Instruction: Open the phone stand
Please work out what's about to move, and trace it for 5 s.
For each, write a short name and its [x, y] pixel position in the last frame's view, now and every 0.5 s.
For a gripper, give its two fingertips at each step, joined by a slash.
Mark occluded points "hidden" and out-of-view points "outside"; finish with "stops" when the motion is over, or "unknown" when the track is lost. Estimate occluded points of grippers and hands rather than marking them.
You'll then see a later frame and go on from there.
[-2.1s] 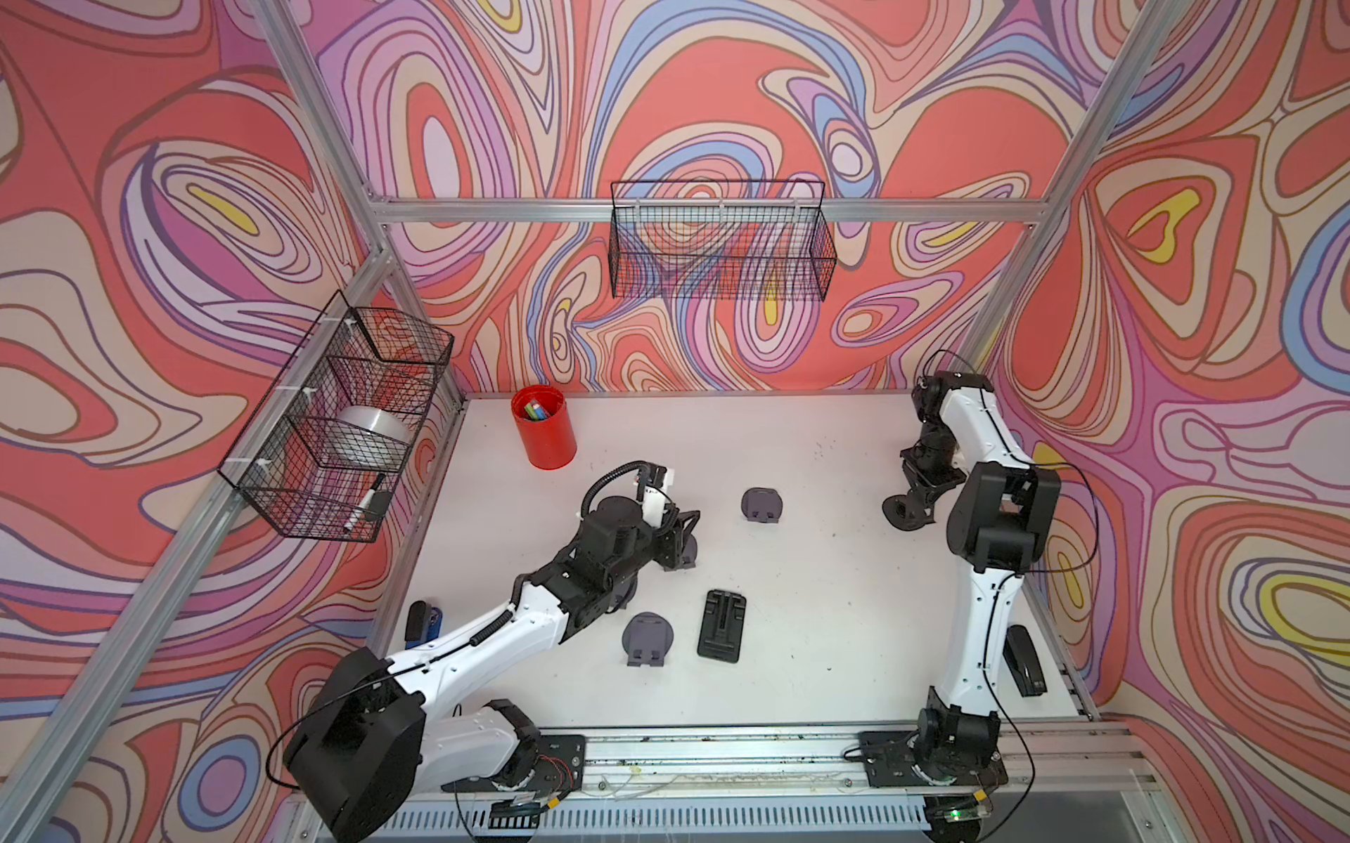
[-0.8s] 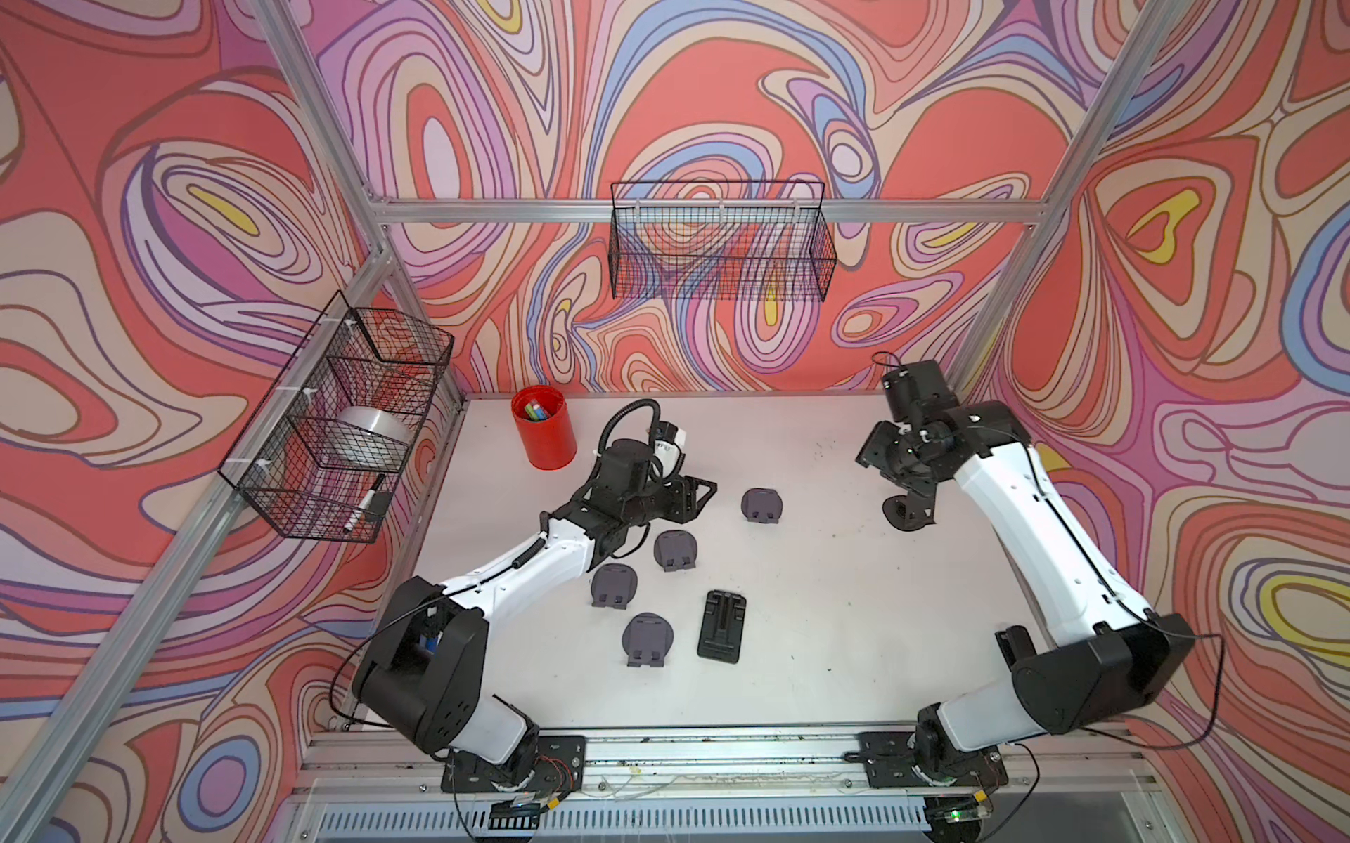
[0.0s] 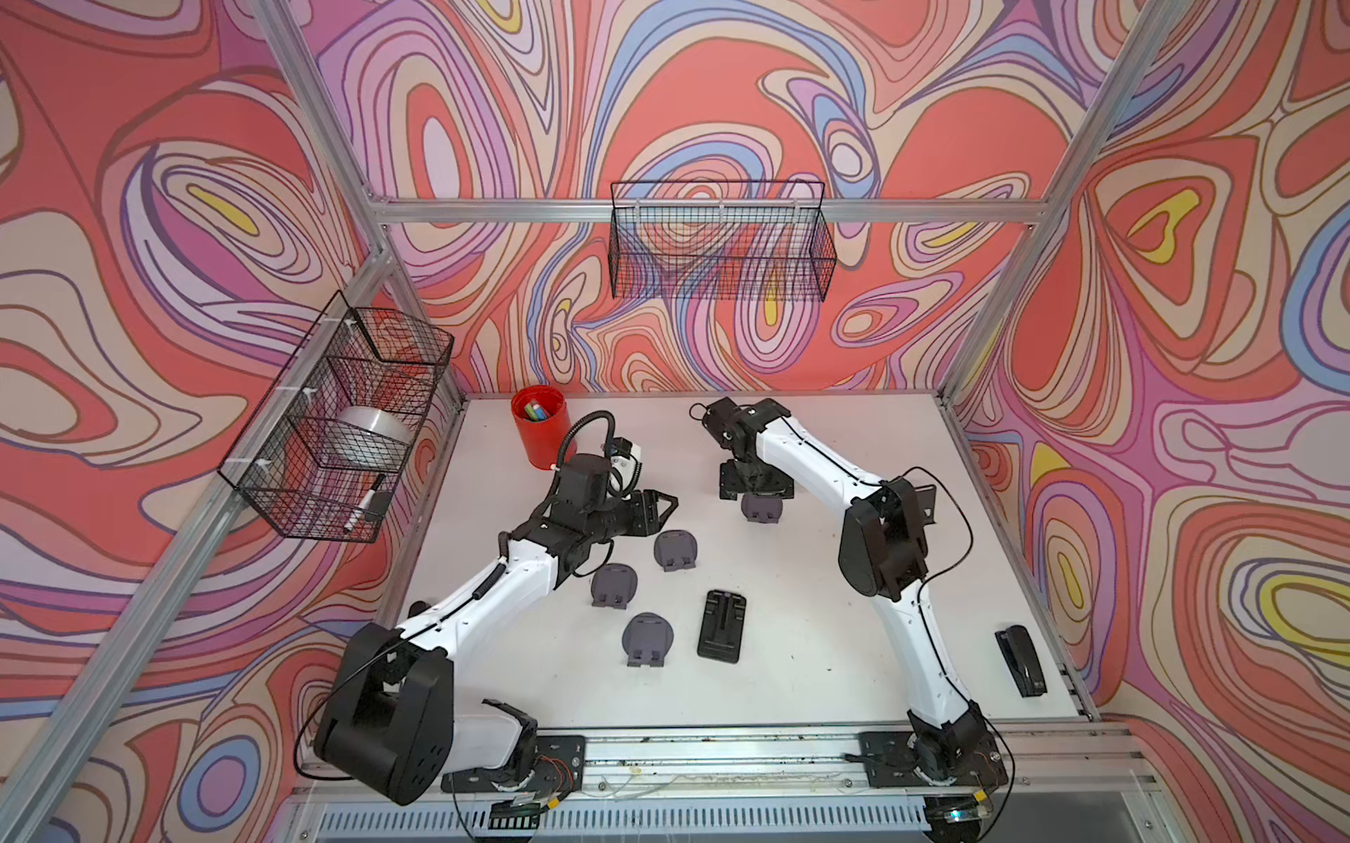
grey folding phone stand: [762, 504] [762, 504] [762, 504] [762, 504] [762, 506] [759, 494] [757, 483] [754, 483] [751, 481] [745, 478] [745, 467]
robot's left gripper: [652, 502]/[674, 502] [652, 502]/[673, 502] [653, 504]/[674, 504] [654, 505]/[674, 505] [661, 507]/[680, 505] [686, 514]/[703, 510] [731, 510]/[744, 506] [728, 503]/[739, 499] [733, 498]/[743, 495] [739, 493]/[742, 492] [744, 484]/[745, 484]
robot's right gripper: [739, 495]/[783, 495] [747, 497]/[787, 498] [746, 497]/[785, 499] [746, 505]/[776, 507] [747, 506]/[775, 508] [747, 492]/[776, 495] [743, 482]/[771, 486] [740, 481]/[769, 485] [736, 481]/[764, 486] [729, 477]/[757, 482] [731, 469]/[761, 474]

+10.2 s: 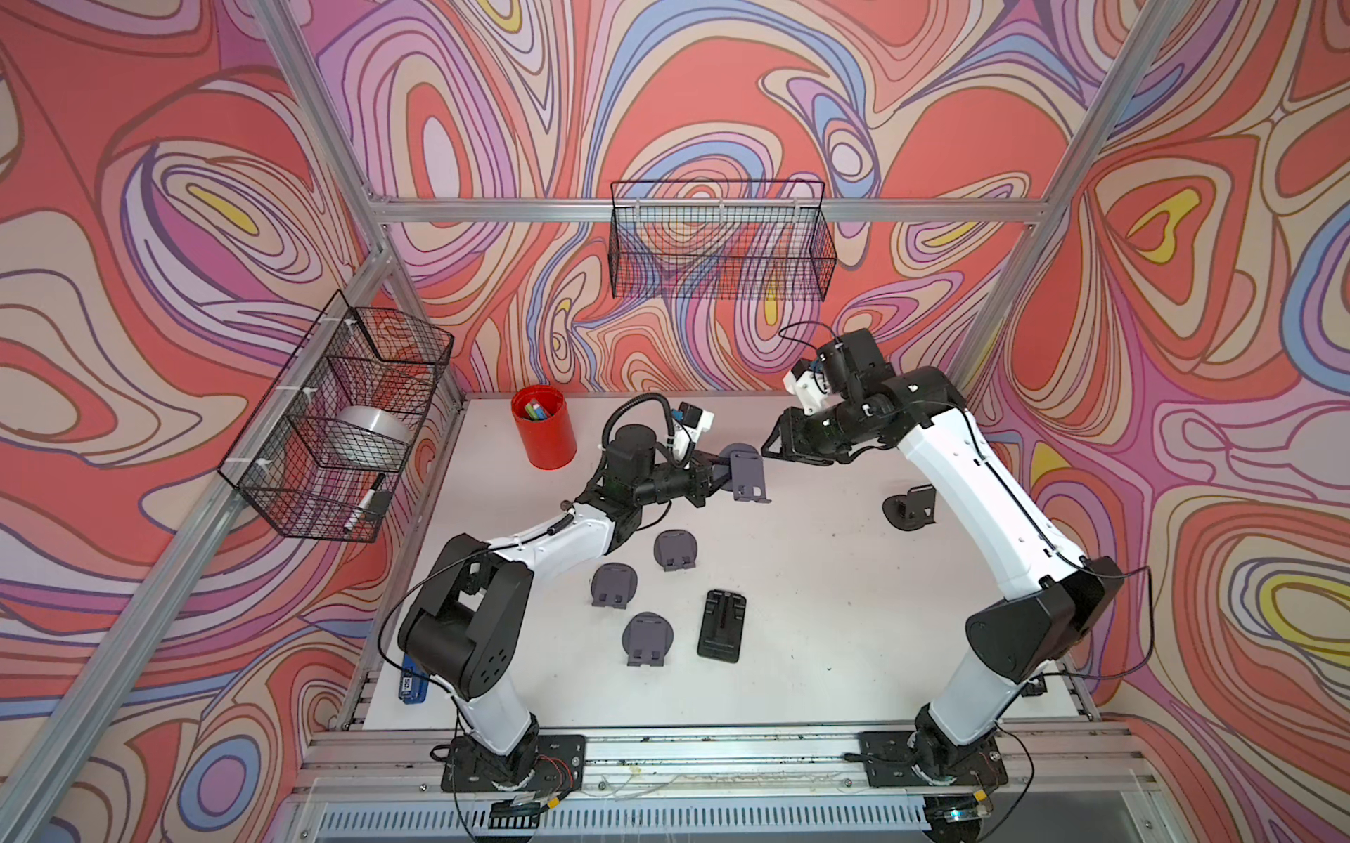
grey folding phone stand: [740, 470] [728, 457] [726, 453] [740, 470] [740, 466] [749, 466] [750, 462] [753, 456] stops
robot's left gripper: [741, 466]/[742, 466] [721, 447]/[722, 448] [717, 438]/[718, 438] [732, 450]/[733, 451] [733, 445]/[733, 446] [740, 445]/[741, 446] [742, 444]/[743, 445] [748, 440]/[748, 441] [760, 439]/[760, 440] [754, 440]/[754, 440] [744, 432]/[745, 433]
robot's right gripper: [764, 451]/[782, 455] [761, 428]/[777, 436] [752, 425]/[767, 437] [747, 430]/[766, 445] [756, 430]/[770, 442] [756, 435]/[769, 445] [757, 439]/[767, 447] [762, 437]/[770, 443] [770, 438]/[776, 443] [773, 444]/[774, 445] [785, 443]/[786, 443]

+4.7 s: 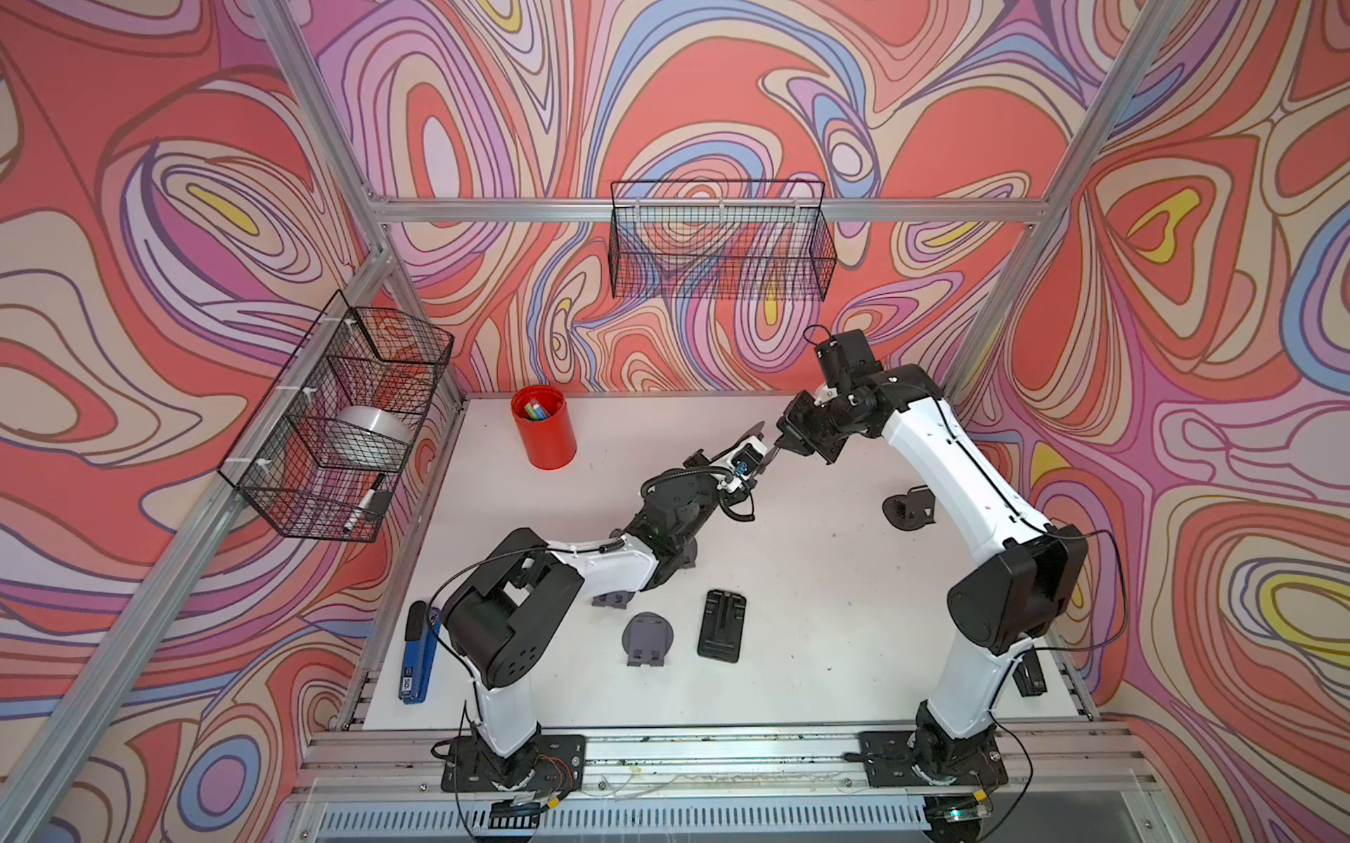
grey folding phone stand: [755, 447] [752, 447] [751, 447] [751, 447] [753, 450] [761, 457] [788, 470] [808, 498] stops
robot's left gripper: [749, 437]/[750, 438] [741, 431]/[742, 432] [737, 440]/[739, 441] [737, 441]/[738, 441] [737, 442]/[738, 443] [752, 448]/[753, 448] [781, 473]/[781, 473] [806, 497]/[807, 497] [802, 502]/[803, 502] stops
robot's right gripper: [777, 444]/[777, 444] [788, 442]/[788, 443] [789, 446]/[790, 446] [789, 445]/[790, 445] [788, 443]/[791, 447] [808, 432]/[828, 454] [834, 424]/[860, 444] [861, 422]/[888, 443] stops

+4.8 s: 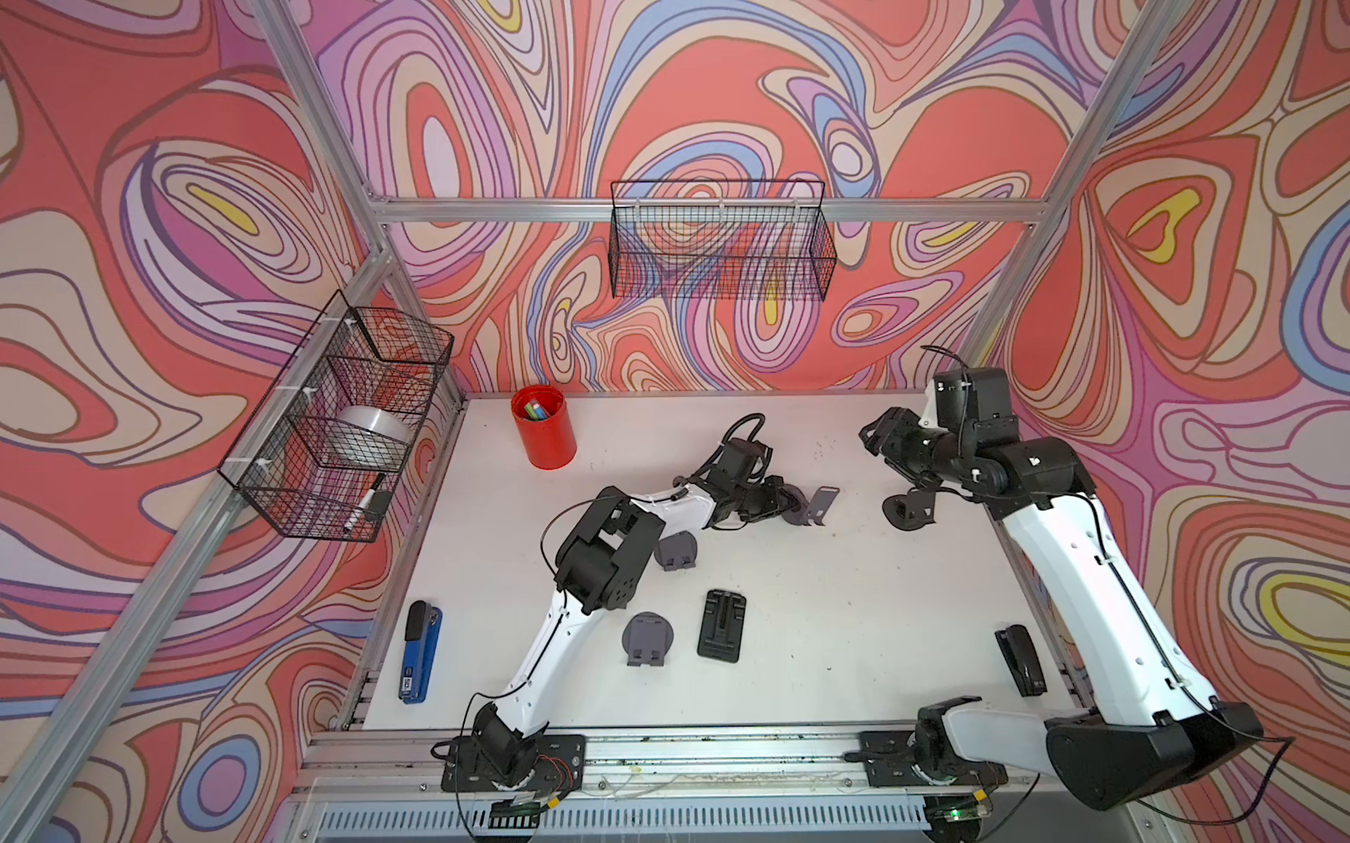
robot's left gripper: [796, 506]/[797, 505] [787, 511]/[793, 509] [775, 511]/[784, 508] [761, 514]/[771, 511] [740, 510]/[752, 508] [660, 486]/[681, 481] [588, 516]/[609, 506] [588, 527]/[608, 518] [591, 529]/[610, 520] [595, 529]/[613, 520] [608, 528]/[625, 519]
robot's right gripper: [863, 432]/[890, 452] [863, 431]/[890, 452] [863, 430]/[889, 451] [858, 433]/[883, 454] [845, 453]/[872, 471] [758, 502]/[795, 510] [670, 538]/[715, 537] [654, 552]/[696, 546] [663, 555]/[699, 550] stops

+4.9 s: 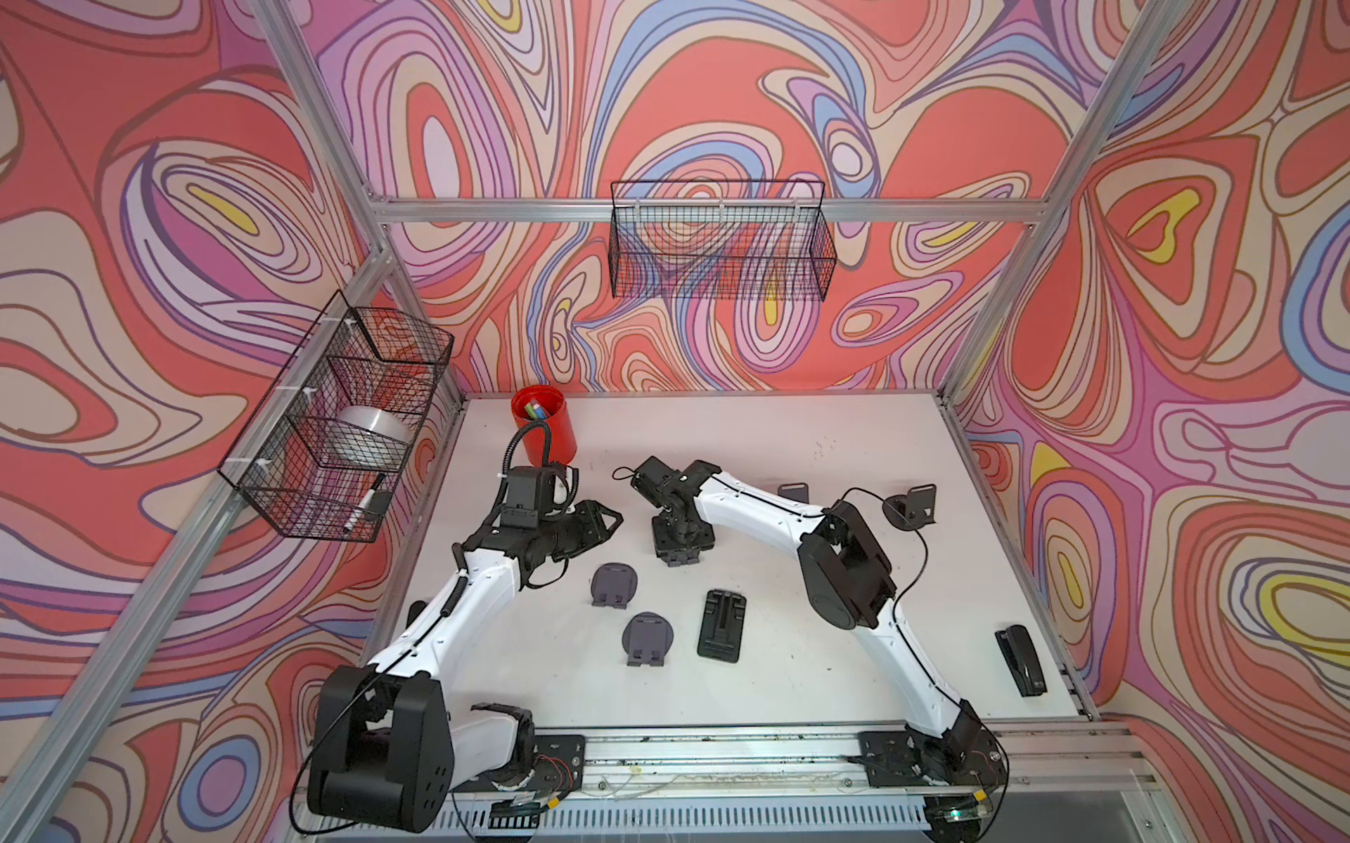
grey folding phone stand: [677, 546] [689, 528] [698, 513] [699, 509] [700, 505] [700, 497] [702, 493] [706, 497] stops
robot's left gripper: [602, 529]/[619, 520] [653, 544]/[666, 536] [669, 530]/[680, 525] [676, 531]/[685, 526] [687, 524]/[693, 520] [696, 512]/[696, 511] [695, 507]/[695, 507] [692, 514]/[692, 514] [691, 514]/[695, 514] stops
robot's right gripper: [666, 550]/[694, 546] [684, 516]/[714, 517] [683, 516]/[713, 518] [682, 512]/[711, 515] [684, 507]/[713, 511] [687, 500]/[716, 504] [690, 497]/[719, 501] [695, 504]/[723, 508] stops

